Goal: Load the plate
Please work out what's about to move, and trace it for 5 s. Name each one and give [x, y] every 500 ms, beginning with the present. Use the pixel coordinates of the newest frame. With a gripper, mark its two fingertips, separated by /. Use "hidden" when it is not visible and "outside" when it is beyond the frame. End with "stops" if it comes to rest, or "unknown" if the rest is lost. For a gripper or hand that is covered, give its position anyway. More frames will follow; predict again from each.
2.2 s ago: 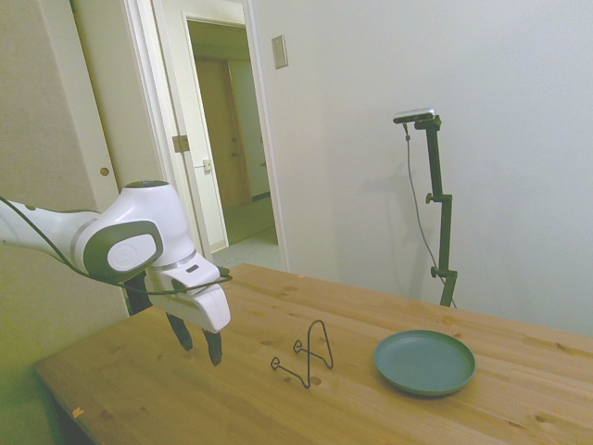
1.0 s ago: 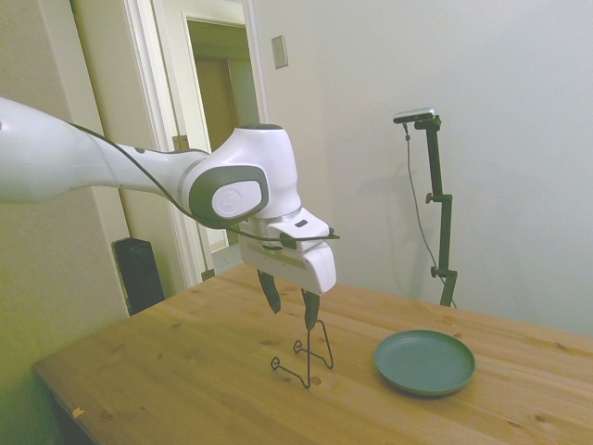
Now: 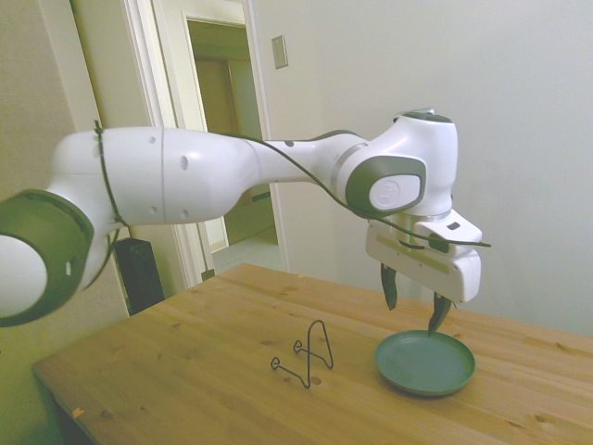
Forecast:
green plate: [424, 362] [424, 362] [424, 362] [424, 362] [423, 362] [419, 360] [413, 357] [408, 353] [386, 336] [360, 315] [339, 301]
gripper: [435, 332]/[398, 309] [461, 360]/[424, 335] [466, 378]/[428, 352] [467, 385]/[430, 358] [463, 385]/[427, 359] [461, 385]/[425, 359] [452, 382]/[431, 366] [450, 377]/[435, 366] [438, 344]/[438, 344] [412, 313]/[412, 313] [366, 303]/[366, 303]

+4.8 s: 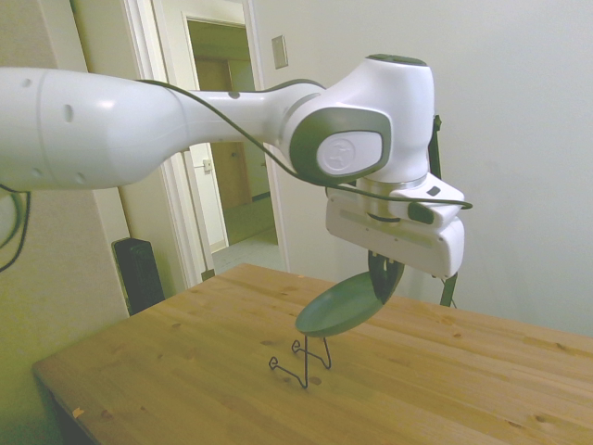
green plate: [345, 303] [331, 298] [318, 293] [305, 287] [295, 283] [291, 287] [287, 291] [294, 296] [300, 301] [300, 309] [297, 309]
gripper: [386, 298]/[386, 298] [344, 281]/[344, 281] [334, 279]/[334, 279] [332, 277]/[332, 277] [313, 271]/[313, 271] [291, 275]/[291, 275] [293, 278]/[293, 278] [291, 280]/[291, 280] [296, 286]/[296, 286] stops

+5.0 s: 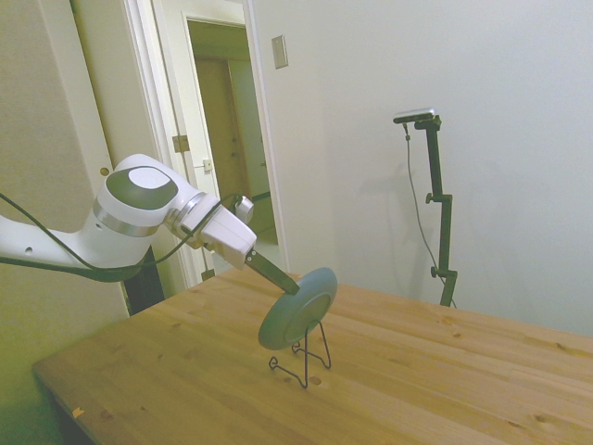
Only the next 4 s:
green plate: [297, 309] [295, 300] [299, 303] [302, 307] [299, 315] [297, 320] [296, 321] [296, 323] [294, 329]
gripper: [293, 288]/[293, 288] [289, 279]/[289, 279] [293, 280]/[293, 280] [294, 286]/[294, 286] [292, 293]/[292, 293] [288, 297]/[288, 297] stops

